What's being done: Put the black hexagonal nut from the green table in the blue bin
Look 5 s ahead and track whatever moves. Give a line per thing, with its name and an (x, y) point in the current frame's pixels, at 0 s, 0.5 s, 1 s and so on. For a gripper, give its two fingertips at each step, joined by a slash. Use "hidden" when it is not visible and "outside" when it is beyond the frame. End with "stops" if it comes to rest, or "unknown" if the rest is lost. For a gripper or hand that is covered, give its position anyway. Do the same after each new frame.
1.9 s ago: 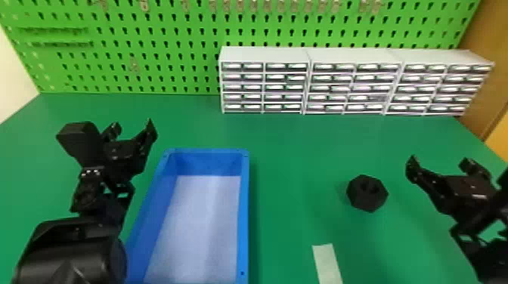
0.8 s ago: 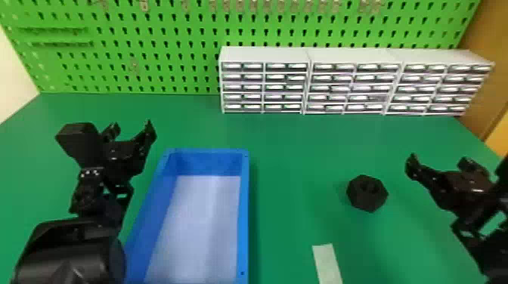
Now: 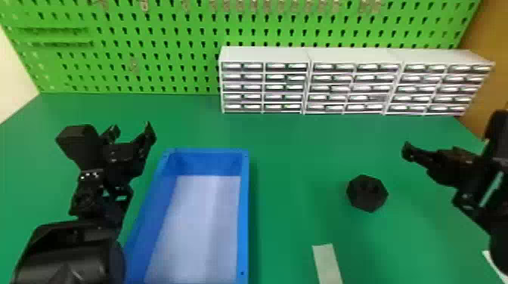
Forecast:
robot's right gripper: (406, 145)/(449, 150) (415, 131)/(459, 137) (415, 133)/(457, 140) (394, 148)/(431, 156) (375, 161)/(409, 171) (363, 172)/(395, 182) (368, 179)/(401, 191) (369, 184)/(402, 197) (371, 187)/(404, 199) (374, 194)/(395, 202) (380, 200)/(387, 203)

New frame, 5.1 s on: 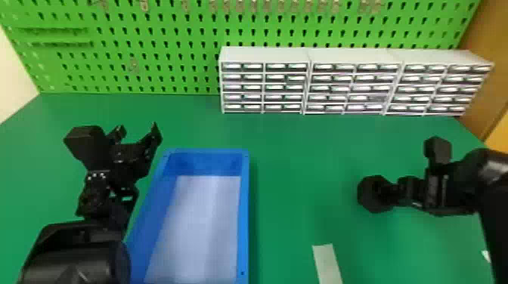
black hexagonal nut: (377, 194) (379, 193) (376, 176) (360, 148) (344, 119) (311, 113) (275, 113) (236, 132) (214, 155) (202, 179) (194, 193)
robot's right gripper: (380, 200)/(388, 203) (381, 196)/(389, 199) (379, 180)/(387, 182) (370, 143)/(378, 145) (350, 114)/(358, 114) (318, 107)/(326, 105) (280, 108)/(287, 106) (240, 128)/(247, 125) (218, 151)/(225, 147) (205, 175)/(212, 171) (198, 185)/(208, 179)

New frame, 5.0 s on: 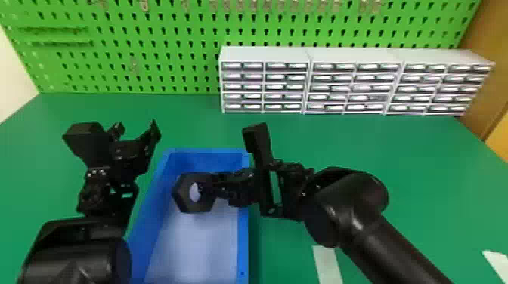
robot's right gripper: (198, 185)/(208, 179) (199, 184)/(221, 172) (225, 155)/(248, 146) (279, 119)/(303, 114) (320, 104)/(344, 102) (356, 102)/(383, 102) (392, 105)/(421, 106) (407, 111)/(439, 112) (389, 129)/(422, 128) (374, 145)/(407, 143) (368, 146)/(401, 144)

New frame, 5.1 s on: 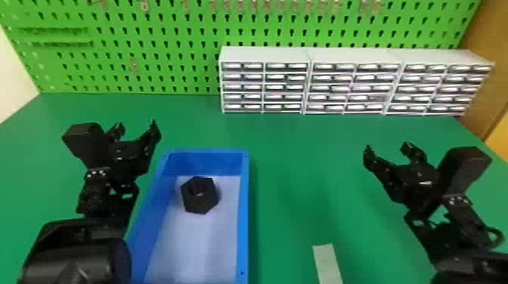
robot's left gripper: (121, 123)/(152, 120) (122, 125)/(152, 122) (124, 124)/(154, 121) (124, 124)/(154, 121) (124, 123)/(154, 120) (125, 124)/(155, 121) (126, 123)/(156, 121) (126, 125)/(156, 122) (127, 125)/(157, 122) (128, 124)/(158, 121) (132, 124)/(161, 122)

